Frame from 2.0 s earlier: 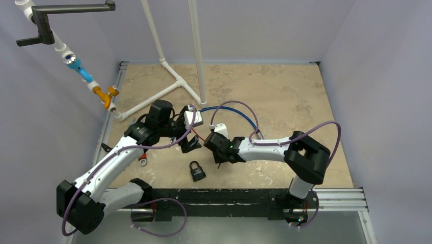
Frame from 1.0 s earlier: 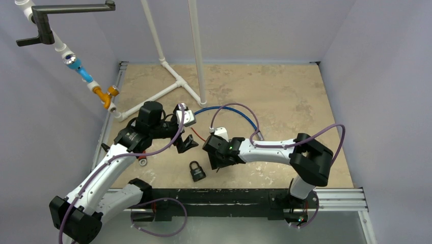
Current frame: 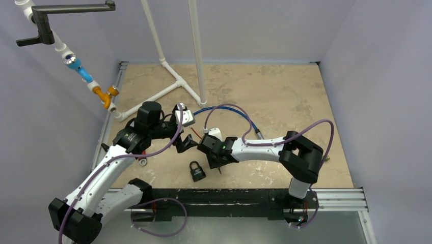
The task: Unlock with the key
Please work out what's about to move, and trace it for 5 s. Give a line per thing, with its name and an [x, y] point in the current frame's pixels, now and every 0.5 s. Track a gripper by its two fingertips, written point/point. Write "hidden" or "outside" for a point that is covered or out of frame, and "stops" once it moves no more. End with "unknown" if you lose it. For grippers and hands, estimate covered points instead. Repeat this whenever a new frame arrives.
key with black head: [219, 169] [219, 165] [217, 139] hidden hidden hidden [199, 136] [198, 143] [198, 144] [203, 147] [217, 153]
robot's left gripper: [191, 124]/[198, 144] [191, 125]/[198, 144] [193, 123]/[202, 137] [203, 124]/[211, 137] [205, 120]/[211, 127] [206, 127]/[206, 127] [202, 147]/[202, 147] [200, 151]/[200, 151] [199, 153]/[199, 153] [200, 147]/[200, 149] [197, 134]/[193, 158]
robot's right gripper: [213, 164]/[219, 163] [217, 161]/[218, 161] [214, 125]/[216, 125] [212, 115]/[214, 115] [206, 115]/[208, 115] [205, 116]/[207, 116] [204, 127]/[211, 116] [198, 147]/[199, 139] [194, 146]/[194, 145] [204, 148]/[204, 148] [216, 151]/[216, 151]

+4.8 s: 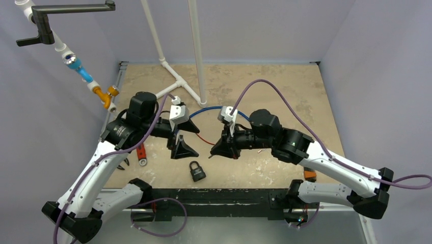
key with black head: [213, 154] [226, 152] [233, 147] [236, 145] [239, 143] [239, 142] [239, 142] [239, 141] [239, 140] [239, 140] [243, 141]
robot's left gripper: [199, 133]/[198, 155] [195, 169]/[179, 186] [206, 169]/[188, 179] [208, 171]/[191, 178] [205, 176]/[194, 182] [205, 174]/[193, 181] [202, 174]/[193, 179] [201, 160]/[191, 171] [200, 166]/[190, 177] [208, 171]/[201, 179] [214, 163]/[209, 167]
robot's right gripper: [212, 151]/[212, 151] [226, 148]/[226, 148] [234, 143]/[234, 143] [237, 140]/[237, 140] [240, 139]/[240, 139] [240, 138]/[240, 138] [240, 138]/[240, 138] [243, 131]/[243, 131] [238, 133]/[238, 133] [242, 136]/[242, 136] [245, 139]/[245, 139]

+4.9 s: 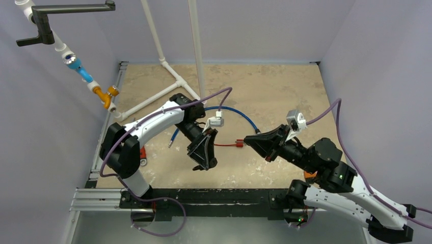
black padlock: [205, 164] [192, 175] [188, 173] [188, 174] [188, 175] [189, 182] [196, 185] [196, 181] [192, 176] [191, 173] [190, 171]
key with black head: [244, 140] [242, 144] [240, 144] [238, 144] [235, 144] [233, 144] [239, 142] [241, 142] [239, 142] stops
robot's left gripper: [213, 164]/[209, 168] [209, 174]/[199, 184] [206, 178]/[194, 187] [200, 166]/[192, 177] [194, 173]/[183, 185] [201, 183]/[189, 191] [209, 190]/[200, 197] [211, 189]/[201, 196] [204, 179]/[194, 188] [207, 180]/[196, 188] [208, 179]/[196, 187]
robot's right gripper: [244, 138]/[244, 138] [242, 141]/[242, 141] [241, 142]/[241, 142] [238, 140]/[238, 140] [236, 141]/[236, 141] [234, 140]/[234, 140] [241, 140]/[241, 140] [243, 140]/[243, 140] [239, 141]/[239, 141] stops

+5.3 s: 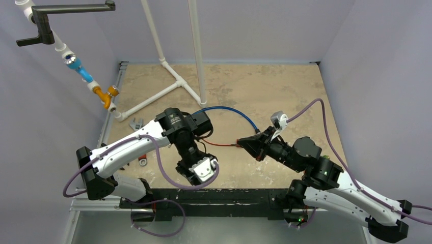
black padlock: [189, 171] [189, 158] [190, 148] [195, 140] [196, 137] [197, 135] stops
key with black head: [237, 143] [233, 137] [227, 128] [221, 130] [218, 125] [216, 120] [215, 123] [215, 128] stops
robot's left gripper: [205, 177]/[194, 185] [201, 159]/[197, 171] [198, 143]/[198, 153] [202, 138]/[204, 147] [201, 132]/[205, 141] [204, 128]/[207, 138] stops
robot's right gripper: [238, 141]/[238, 141] [230, 138]/[230, 138] [230, 121]/[230, 121] [222, 125]/[222, 125] [219, 120]/[219, 120] [218, 115]/[218, 115] [220, 119]/[220, 119] [217, 124]/[217, 124] stops

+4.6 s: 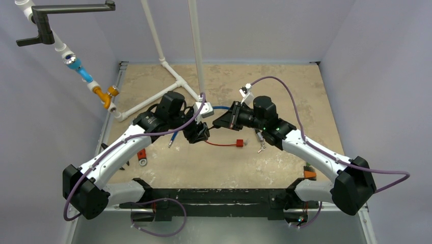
black padlock: [198, 135] [198, 134] [198, 134] [198, 132] [196, 129] [195, 129] [195, 127] [195, 130] [195, 129] [196, 126] [197, 125]
robot's left gripper: [204, 128]/[208, 138] [204, 128]/[207, 137] [203, 127]/[207, 137] [203, 126]/[207, 135] [201, 124]/[206, 132] [200, 125]/[205, 134] [200, 121]/[204, 131] [199, 125]/[203, 135] [201, 121]/[205, 131] [200, 118]/[204, 128] [203, 117]/[208, 128]
robot's right gripper: [214, 123]/[214, 123] [214, 123]/[214, 123] [213, 123]/[213, 123] [212, 122]/[212, 122] [209, 119]/[209, 119] [208, 121]/[208, 121] [207, 118]/[207, 118] [205, 122]/[205, 122] [207, 119]/[207, 119] [201, 118]/[202, 118] [199, 120]/[205, 118]

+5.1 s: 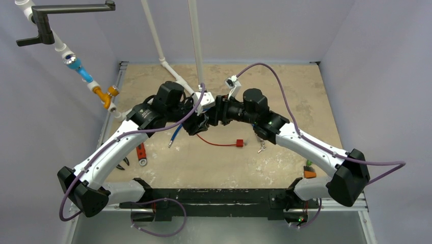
black padlock: [198, 125] [200, 124] [204, 130] [208, 141] [207, 143] [204, 145] [202, 146] [199, 144] [196, 143] [194, 145] [193, 145]
key with black head: hidden hidden [210, 126] [212, 136] [211, 138] [209, 140] [207, 139] [205, 136] [203, 134] hidden hidden
robot's left gripper: [203, 118]/[208, 128] [206, 115]/[211, 126] [206, 115]/[214, 134] [211, 131]/[218, 148] [213, 134]/[218, 143] [211, 134]/[218, 148] [209, 138]/[213, 147] [205, 138]/[210, 146] [203, 139]/[207, 147] stops
robot's right gripper: [199, 120]/[206, 118] [202, 118]/[206, 117] [206, 130]/[209, 129] [211, 136]/[214, 135] [207, 136]/[211, 136] [206, 137]/[209, 136] [203, 136]/[207, 136] [199, 128]/[206, 127] [215, 107]/[215, 107] [210, 118]/[210, 118] [206, 125]/[206, 125]

